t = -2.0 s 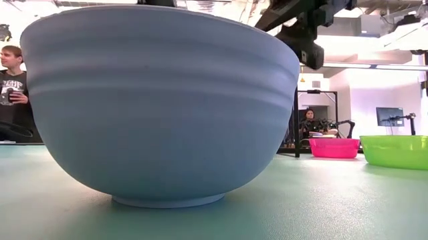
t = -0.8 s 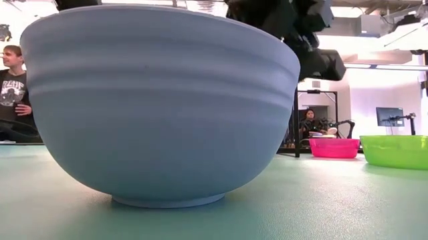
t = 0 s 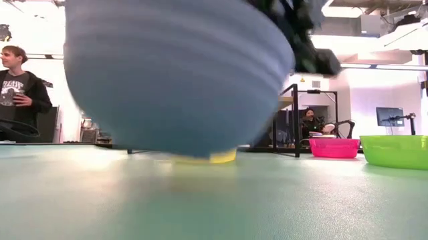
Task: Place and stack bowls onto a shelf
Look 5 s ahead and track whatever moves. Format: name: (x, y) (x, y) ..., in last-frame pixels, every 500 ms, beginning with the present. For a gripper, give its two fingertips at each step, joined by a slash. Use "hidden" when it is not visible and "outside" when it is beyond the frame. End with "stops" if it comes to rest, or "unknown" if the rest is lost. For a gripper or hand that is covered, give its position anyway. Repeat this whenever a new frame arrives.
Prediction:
blue ribbed bowl: (177, 67) (172, 48) (167, 29) (163, 21) (171, 11) (166, 7) (185, 1) (183, 34) (179, 58) (177, 63) (175, 63)
robot's left gripper: (134, 19)/outside (159, 5)/outside (158, 23)/(159, 3) (158, 13)/(158, 12) (160, 16)/(160, 16) (164, 4)/(164, 4) outside (163, 21)/(163, 21) (162, 50)/(162, 50) (154, 44)/(155, 44) (155, 42)/(162, 39)
robot's right gripper: (247, 97)/(248, 98) (228, 48)/(230, 49) (218, 29)/(220, 30) (215, 21)/(217, 23) outside outside outside outside (317, 13)/(318, 22) (316, 29)/(317, 38) (308, 25)/(310, 35)

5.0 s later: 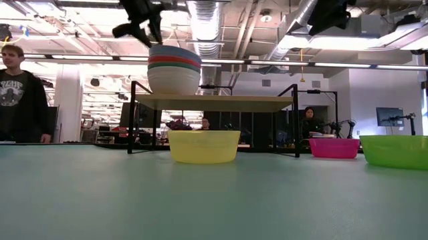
robot's left gripper: (155, 42)/(162, 39) (158, 18)/(164, 13) (157, 56)/(161, 53) (162, 66)/(165, 64) (157, 19)/(159, 16) (161, 38)/(163, 38) (163, 36)/(166, 35) outside (198, 1)/outside (196, 2)/outside (192, 27)/(195, 17)
robot's right gripper: (308, 25)/(310, 35) (295, 27)/(299, 36) (285, 30)/(291, 40) (284, 29)/(290, 39) (282, 27)/(288, 37) (277, 25)/(283, 35) (277, 22)/(283, 32) (295, 35)/(300, 44) (338, 89)/(346, 97) (340, 88)/(344, 100) (323, 81)/(331, 93)

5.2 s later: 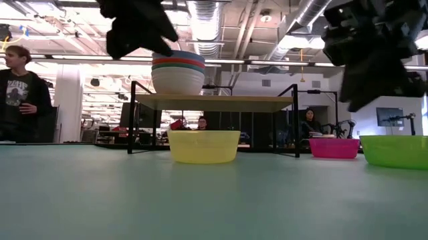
yellow plastic bowl: (204, 147) (204, 147) (204, 147) (204, 147) (194, 129) (177, 100) (189, 70) (220, 39) (252, 40) (262, 50) (259, 64)
robot's left gripper: (177, 41)/(181, 29) (146, 72)/(149, 62) (140, 74)/(143, 62) (141, 75)/(145, 64) (162, 84)/(169, 77) (162, 85)/(170, 77) (171, 71)/(172, 70) (210, 28)/(210, 28) (237, 51)/(237, 51) (248, 38)/(248, 38) (245, 56)/(245, 56)
robot's right gripper: (341, 99)/(350, 109) (302, 116)/(313, 122) (290, 100)/(306, 107) (234, 132)/(250, 139) (231, 131)/(233, 133) (221, 114)/(221, 114) (217, 68)/(219, 69) (259, 8)/(269, 17) outside (313, 4)/(319, 8) (315, 5)/(320, 9)

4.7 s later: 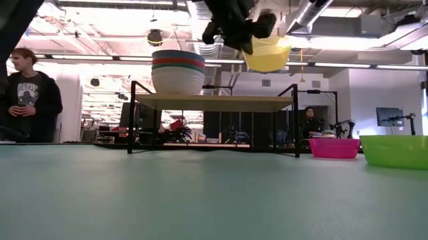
yellow plastic bowl: (266, 54) (255, 70) (250, 75) (246, 80) (252, 84) (257, 87) (256, 89) stops
pink plastic bowl: (334, 148) (334, 148) (334, 148) (334, 148) (334, 148) (334, 148) (334, 148) (334, 148) (334, 148) (333, 148) (334, 136)
robot's left gripper: (251, 44)/(251, 44) (245, 58)/(245, 58) (245, 63)/(245, 63) (244, 66)/(244, 66) (238, 67)/(241, 69) (239, 41)/(242, 42) (227, 37)/(230, 35) (216, 21)/(219, 18) (190, 21)/(193, 16) outside outside
robot's right gripper: (314, 5)/(319, 9) (315, 5)/(321, 9) (314, 10)/(320, 13) (313, 13)/(320, 17) (312, 14)/(319, 17) (315, 29)/(323, 31) (327, 77)/(335, 77) (341, 111)/(351, 112) (356, 136)/(367, 136) (352, 148)/(359, 147) (350, 134)/(350, 134)

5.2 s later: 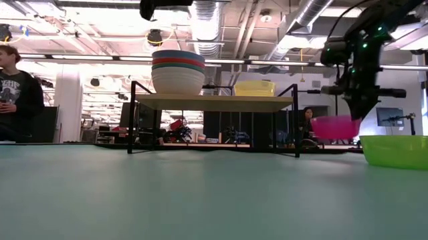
pink plastic bowl: (336, 127) (312, 83) (273, 50) (259, 72) (257, 84) (256, 85) (253, 86) (250, 87) stops
robot's left gripper: outside outside outside outside outside outside (189, 7)/(191, 3) (188, 9)/(190, 5) (188, 12)/(190, 7) (201, 28)/(203, 23) (227, 29)/(230, 23)
robot's right gripper: (354, 126)/(354, 126) (328, 91)/(328, 91) (286, 60)/(286, 60) (273, 79)/(274, 80) (268, 66)/(277, 72) (275, 73)/(282, 78) (264, 88)/(270, 91) (283, 67)/(288, 71) (345, 92)/(351, 95) (403, 132)/(410, 132) (396, 144)/(399, 144)

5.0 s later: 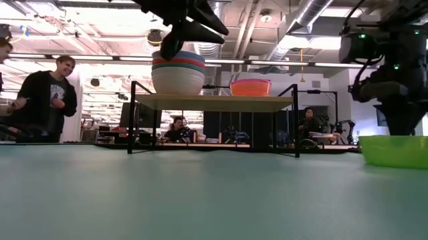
green plastic bowl: (399, 152) (324, 113) (283, 76) (256, 52) (254, 73) (255, 80) stops
robot's left gripper: (227, 29)/(230, 23) (232, 16)/(237, 5) (233, 14)/(238, 2) (233, 10)/outside (232, 8)/outside (230, 15)/(236, 4) (230, 18)/(235, 8) (229, 20)/(235, 10) (230, 16)/(236, 6) outside outside
robot's right gripper: (396, 144)/(399, 144) (337, 123)/(337, 124) (288, 66)/(289, 66) (270, 54)/(271, 54) (266, 73)/(267, 73) (265, 67)/(270, 70) (274, 73)/(277, 75) (274, 62)/(277, 64) (306, 63)/(308, 66) (376, 65)/(376, 72) outside

